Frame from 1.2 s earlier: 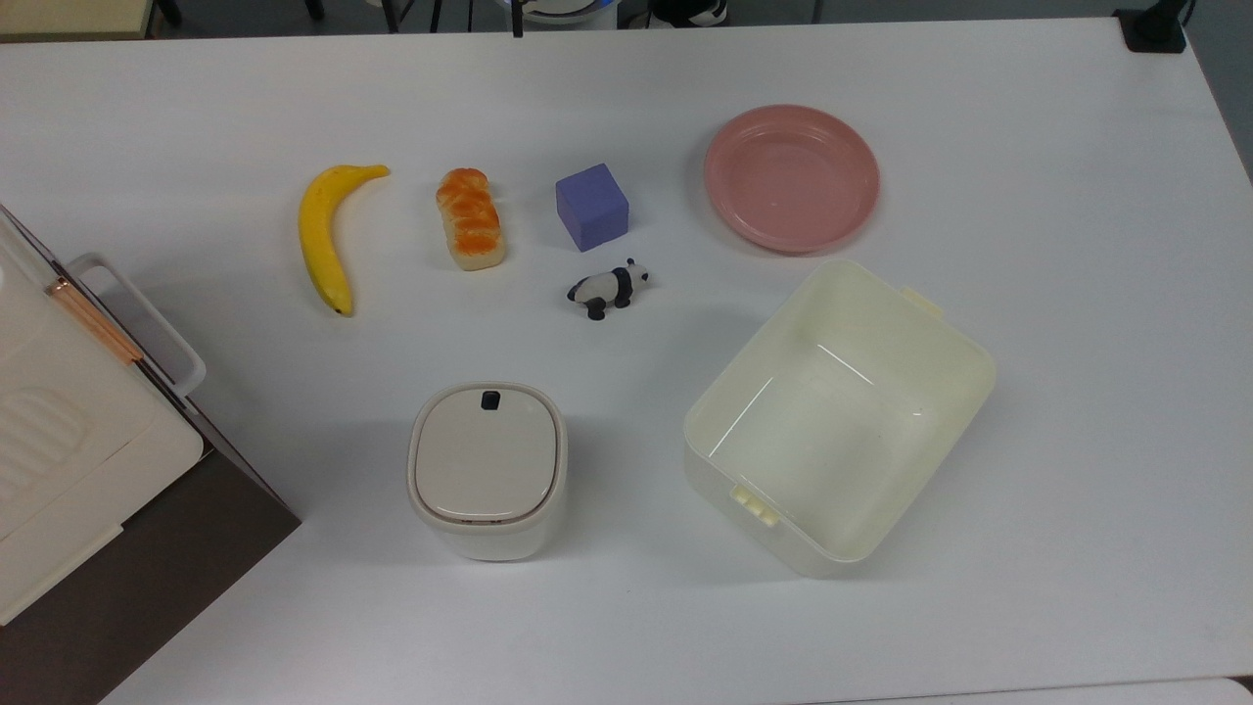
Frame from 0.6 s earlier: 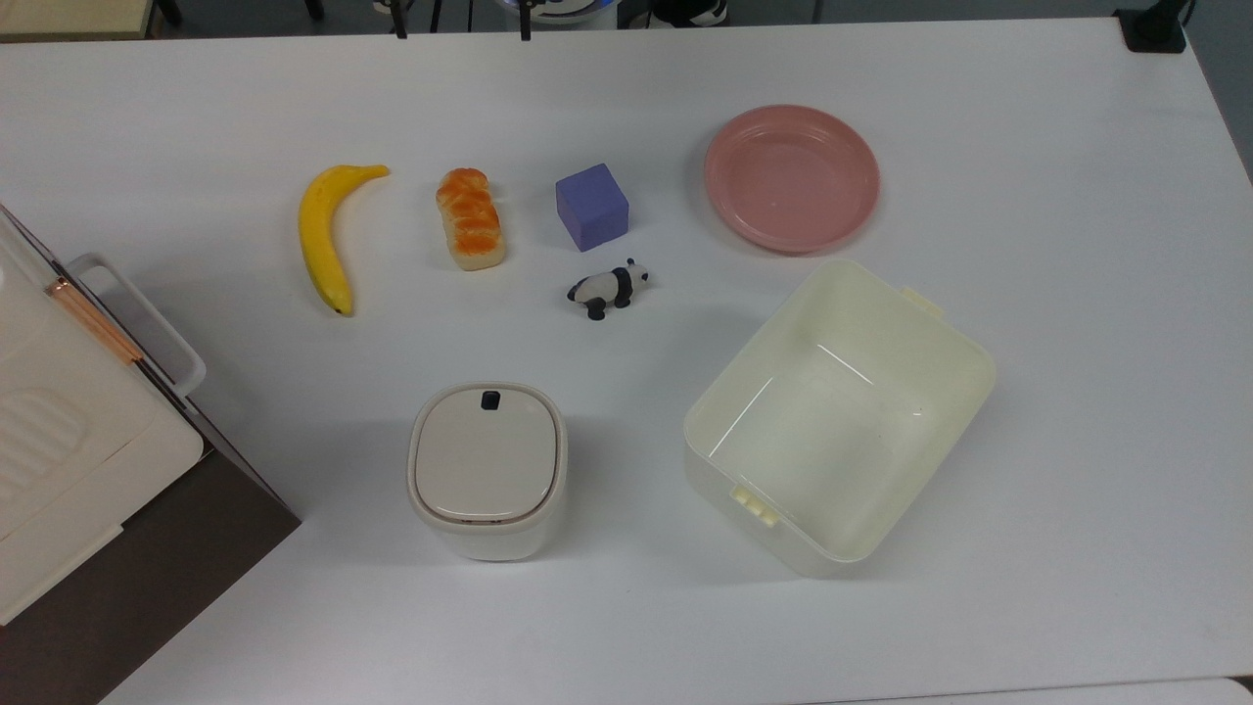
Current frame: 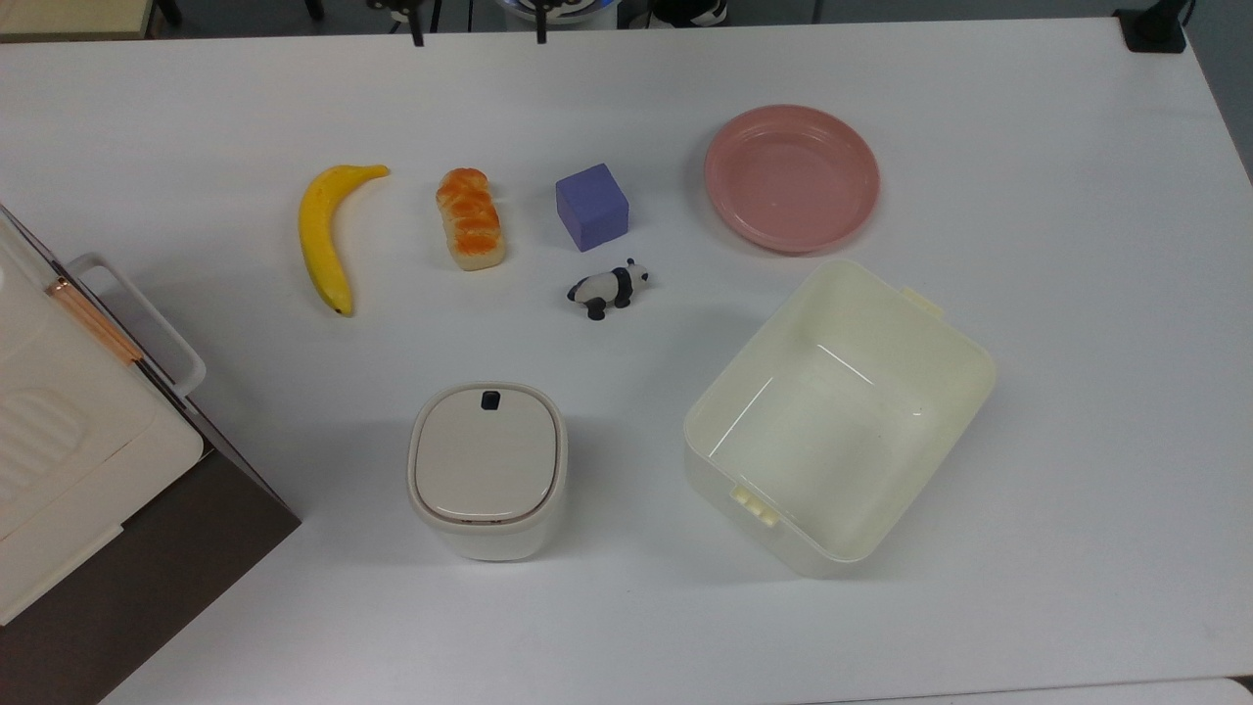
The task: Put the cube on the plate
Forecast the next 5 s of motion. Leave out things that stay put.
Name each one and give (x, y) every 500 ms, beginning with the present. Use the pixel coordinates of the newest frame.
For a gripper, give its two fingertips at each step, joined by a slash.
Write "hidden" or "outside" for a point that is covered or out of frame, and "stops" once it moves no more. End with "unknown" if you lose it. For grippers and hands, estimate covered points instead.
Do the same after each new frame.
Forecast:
gripper: (425, 38)/(534, 36) (455, 55)/(562, 50) (490, 70)/(592, 60) (508, 77)/(607, 65) (516, 80)/(613, 68) (532, 106)/(624, 91) (564, 149)/(648, 134) (580, 188)/(658, 173) (579, 210)/(653, 187) (577, 213)/(639, 192) (567, 218)/(636, 191)

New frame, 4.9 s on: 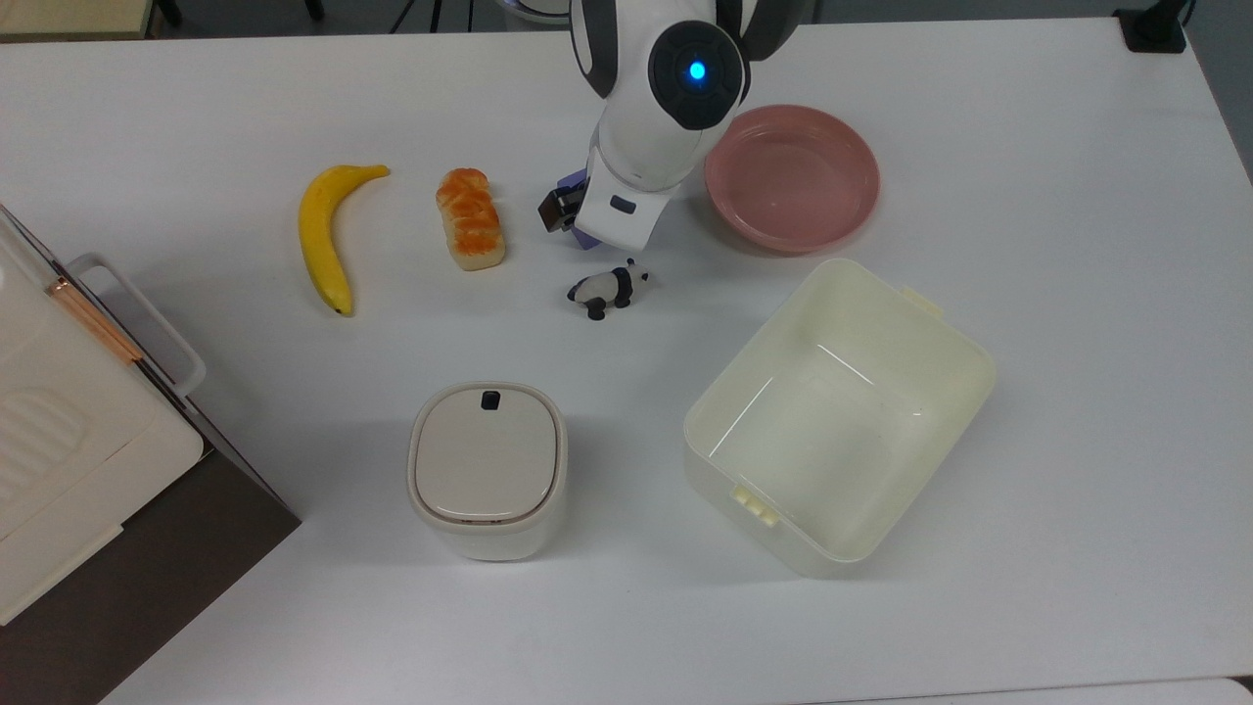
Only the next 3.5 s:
purple cube: (591, 208) (591, 208) (593, 206) (695, 173) (774, 166) (792, 178) stops
gripper: (567, 218)/(637, 190) (571, 219)/(630, 195) (582, 216)/(622, 200) (698, 182)/(736, 166) (781, 152)/(818, 134) (773, 162)/(837, 136) (678, 183)/(765, 181) (501, 110)/(605, 126)

